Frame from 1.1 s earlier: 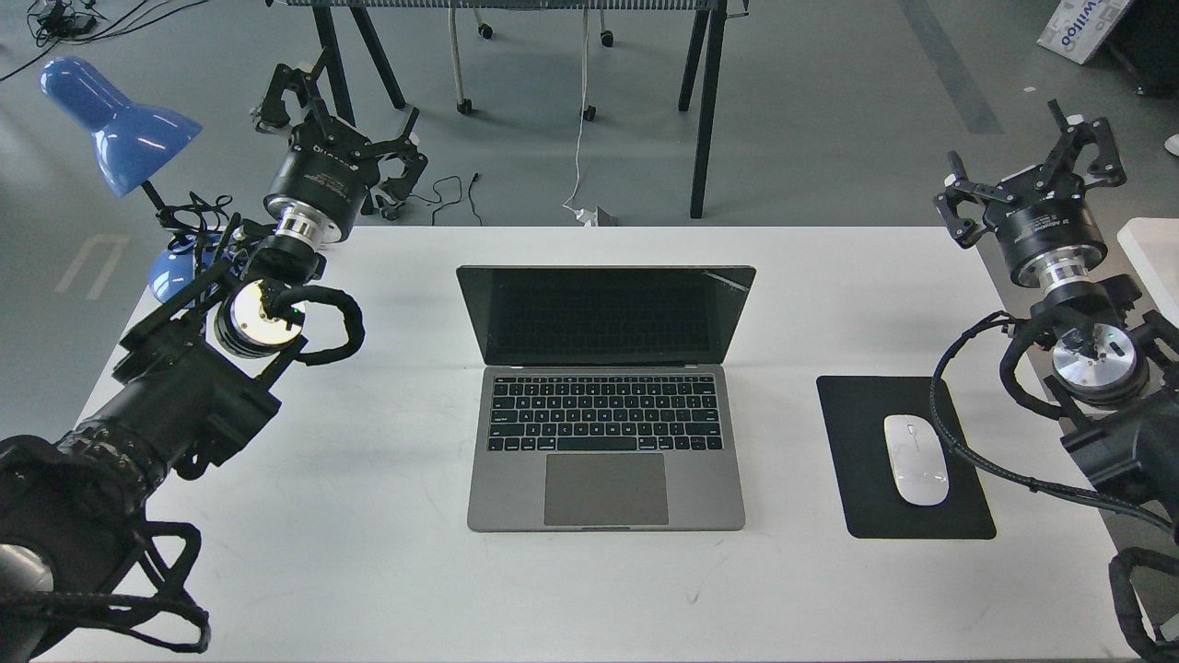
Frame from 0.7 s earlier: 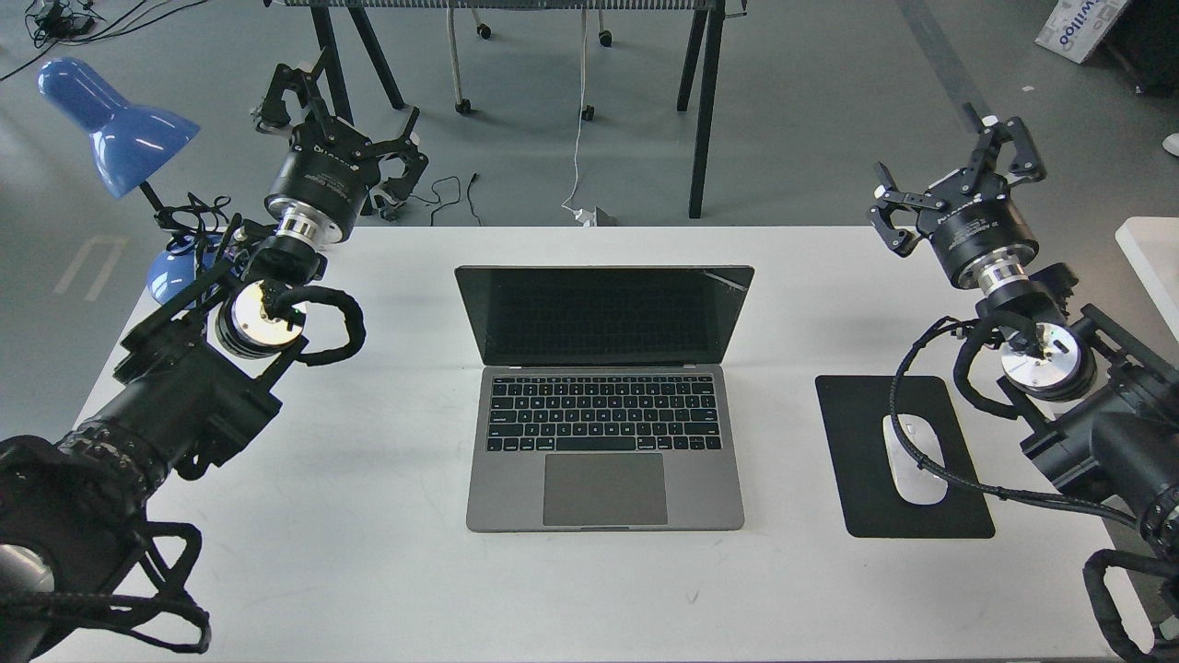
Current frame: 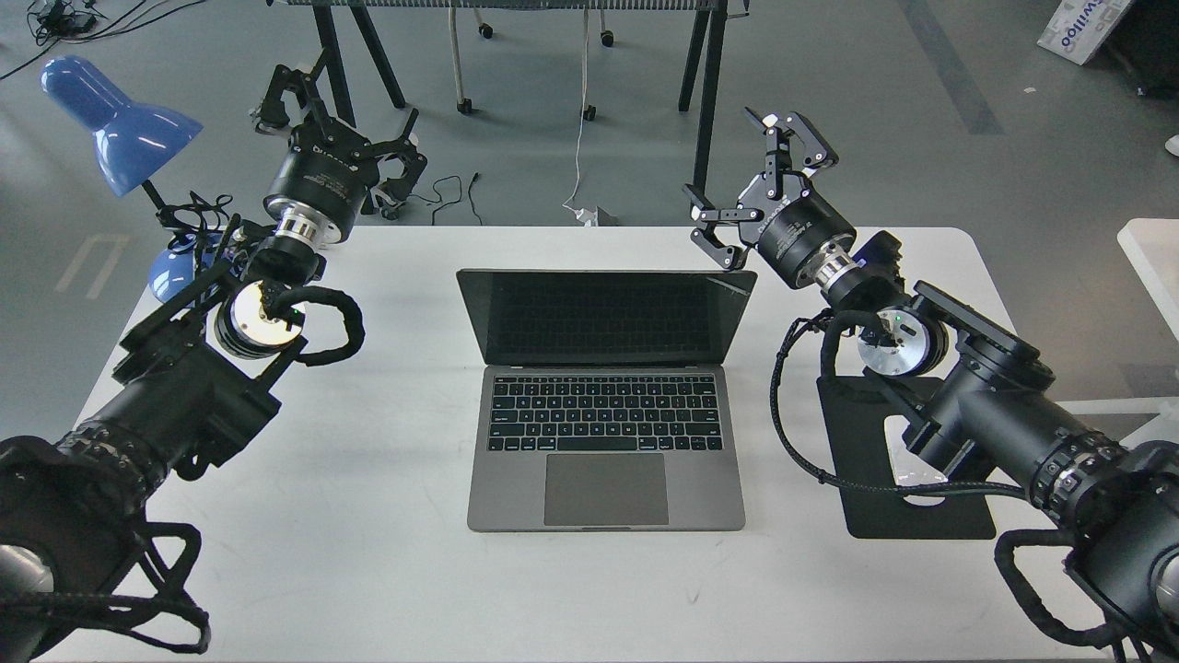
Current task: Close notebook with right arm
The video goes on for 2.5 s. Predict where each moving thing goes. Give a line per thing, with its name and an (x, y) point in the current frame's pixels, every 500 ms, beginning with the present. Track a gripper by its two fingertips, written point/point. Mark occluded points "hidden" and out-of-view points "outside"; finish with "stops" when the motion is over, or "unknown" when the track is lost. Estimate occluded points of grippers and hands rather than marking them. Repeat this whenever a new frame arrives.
grey laptop: (606, 400) (606, 435) (606, 446) stops
robot's right gripper: (726, 121)/(675, 193) (714, 196)/(680, 269) (682, 286)/(675, 355) (671, 366)/(680, 430) (690, 301)/(687, 368) (916, 54)/(845, 127)

